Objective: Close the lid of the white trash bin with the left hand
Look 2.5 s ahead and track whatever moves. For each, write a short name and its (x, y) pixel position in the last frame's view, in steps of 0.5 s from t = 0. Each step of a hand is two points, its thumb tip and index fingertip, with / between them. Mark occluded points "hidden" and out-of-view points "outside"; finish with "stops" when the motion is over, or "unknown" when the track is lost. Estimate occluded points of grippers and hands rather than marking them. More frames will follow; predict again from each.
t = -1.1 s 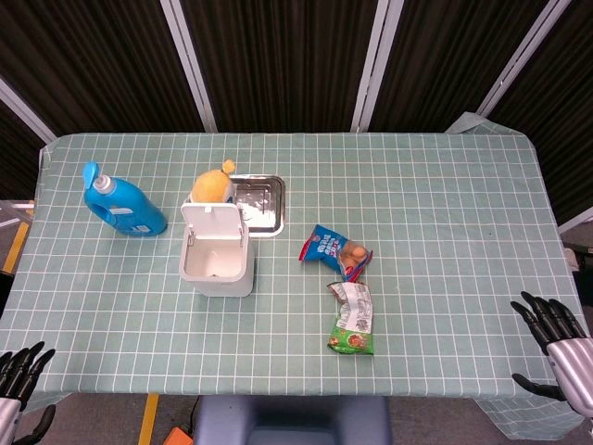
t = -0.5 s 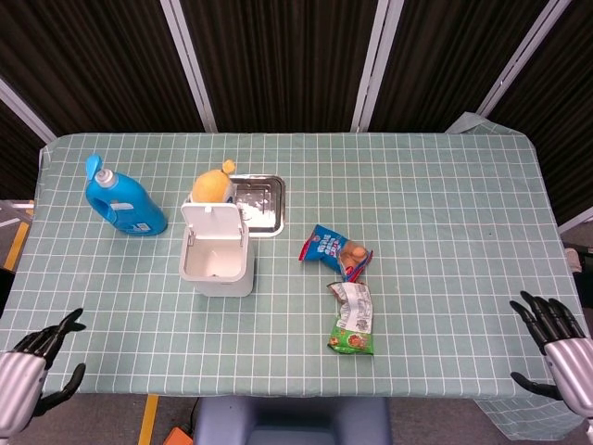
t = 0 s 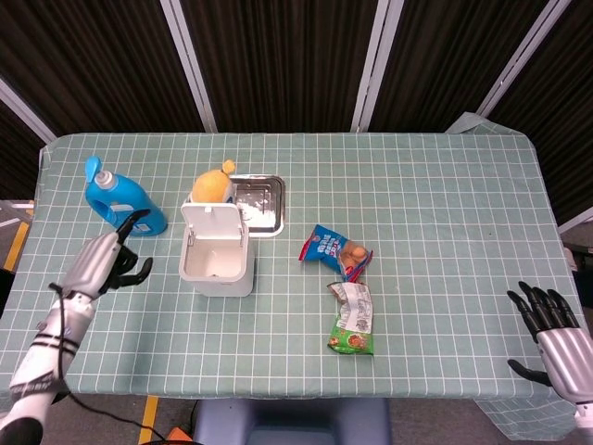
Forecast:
left robot hand: (150, 260)/(149, 211) (207, 228)/(211, 189) (206, 256)/(215, 223) (198, 284)/(212, 249) (197, 291)/(212, 244) (82, 357)/(82, 304)
right robot hand: (509, 362)/(508, 292) (506, 357)/(503, 289) (506, 360)/(504, 291) (507, 364)/(504, 295) (508, 367)/(506, 296) (501, 376)/(493, 306)

